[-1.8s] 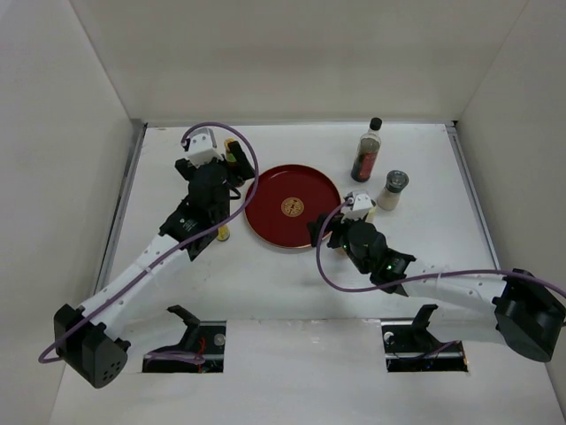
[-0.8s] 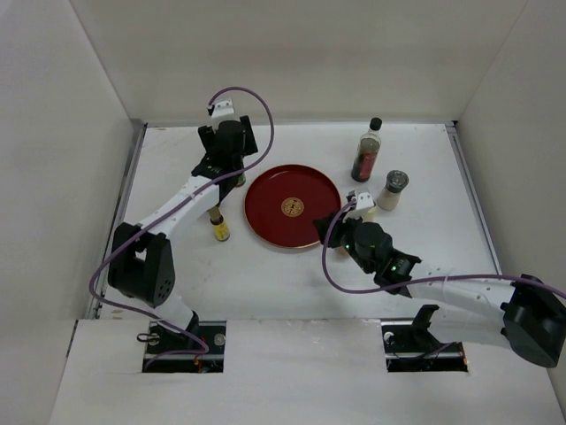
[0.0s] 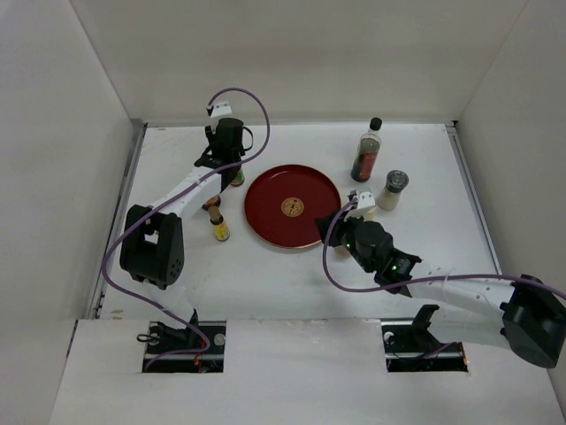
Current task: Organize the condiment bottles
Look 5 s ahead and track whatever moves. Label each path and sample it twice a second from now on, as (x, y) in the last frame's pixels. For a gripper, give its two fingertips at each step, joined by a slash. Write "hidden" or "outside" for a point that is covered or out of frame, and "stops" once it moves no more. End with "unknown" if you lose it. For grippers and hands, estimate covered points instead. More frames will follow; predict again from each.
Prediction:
sauce bottle with yellow cap and green label: (234, 165) (233, 166) (262, 168) (282, 170) stops
robot's left gripper: (221, 146)/(231, 144) (220, 146)/(231, 144) (244, 138)/(256, 137) (273, 152)/(284, 153) (275, 150)/(288, 151) (265, 145)/(289, 145) (190, 172)/(220, 159) (187, 193)/(214, 182) (193, 189)/(213, 181) (204, 167)/(227, 163) (243, 156)/(267, 155)
robot's right gripper: (315, 218)/(324, 217) (315, 219)/(324, 217) (323, 216)/(333, 214) (328, 214)/(338, 213) (328, 214)/(338, 213) (328, 214)/(338, 213) (325, 215)/(340, 214) (321, 217)/(341, 215) stops

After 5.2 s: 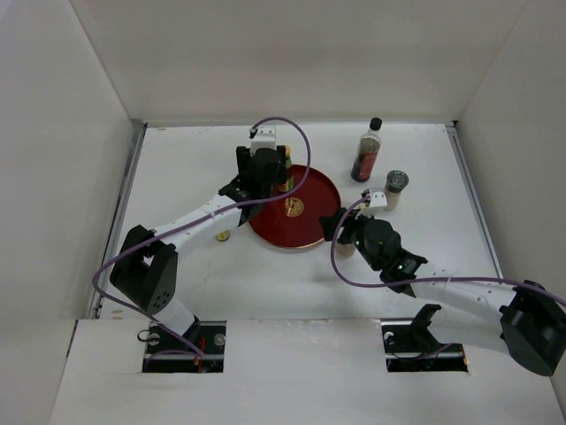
small bottle with yellow label: (218, 225) (218, 225) (218, 225) hidden (218, 225) hidden hidden hidden hidden (264, 211) (264, 211)
robot's left gripper: (251, 164)/(274, 164) (254, 185)/(276, 185) (254, 181)/(280, 180) (219, 167)/(250, 159) (201, 204)/(227, 197) (208, 213)/(221, 209) (218, 207)/(228, 206) (250, 195)/(260, 195) (258, 199)/(267, 199) (248, 194)/(273, 191) (214, 191)/(241, 184)
robot's right gripper: (320, 217)/(340, 215) (320, 217)/(340, 215) (320, 217)/(340, 215) (322, 217)/(338, 215) (321, 219)/(338, 217) (321, 219)/(338, 217) (321, 219)/(338, 217) (321, 219)/(338, 217) (321, 219)/(338, 217) (324, 216)/(339, 215) (337, 179)/(349, 179)

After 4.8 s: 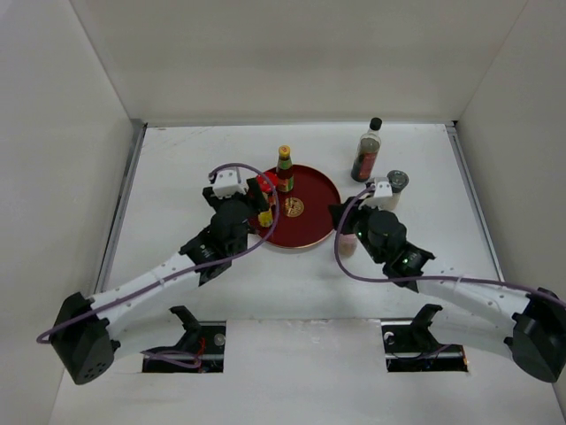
tall dark bottle with black cap: (367, 151) (367, 151) (367, 151) (367, 151) (366, 149) (337, 149) (314, 161) (310, 164) stops
shaker with pink cap: (348, 241) (348, 241) (348, 241) (348, 241) (348, 241) (348, 241) (348, 241) (348, 241) (348, 241) (348, 241) (341, 228)
robot's left gripper: (230, 189)/(256, 184) (207, 210)/(234, 203) (208, 214)/(234, 206) stops
robot's right gripper: (330, 205)/(337, 204) (354, 145)/(381, 150) (362, 131)/(387, 135) (368, 123)/(380, 125) (368, 120)/(379, 122) (338, 113)/(350, 112) (307, 135)/(317, 133) (301, 139)/(323, 137) (337, 155)/(338, 155) (337, 230)/(365, 229) (339, 234)/(356, 233)

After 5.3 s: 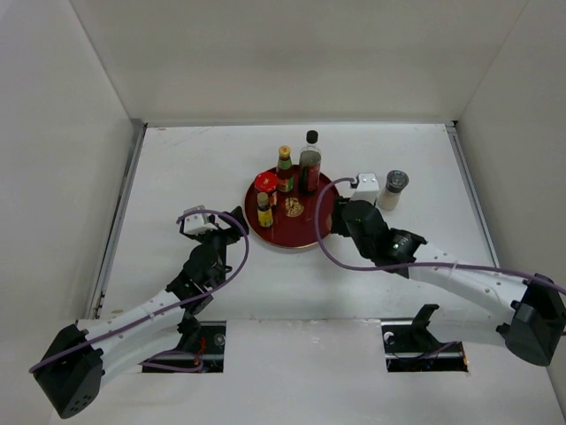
shaker with pink cap: (336, 218) hidden hidden (293, 203) stops
shaker with pale yellow cap: hidden (363, 216) (363, 216) (363, 216) (363, 216) (356, 213) hidden hidden (300, 226) stops
robot's right gripper: (333, 213)/(350, 212) (287, 200)/(303, 196) (282, 198)/(302, 193) (316, 192)/(340, 190) (354, 206)/(379, 208) (357, 202)/(374, 204) (298, 212)/(315, 209) (288, 221)/(313, 215) (365, 172)/(395, 179) (385, 170)/(412, 177) (384, 175)/(404, 180)

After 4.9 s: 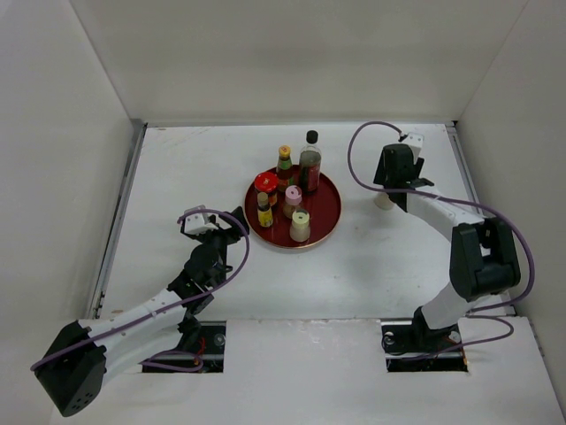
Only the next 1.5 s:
salt grinder with dark top: (389, 189) (357, 188) (328, 198) (325, 199)
robot's right gripper: (385, 175)/(404, 180) (357, 173)/(378, 175) (318, 188)/(338, 186) (317, 183)/(346, 181)

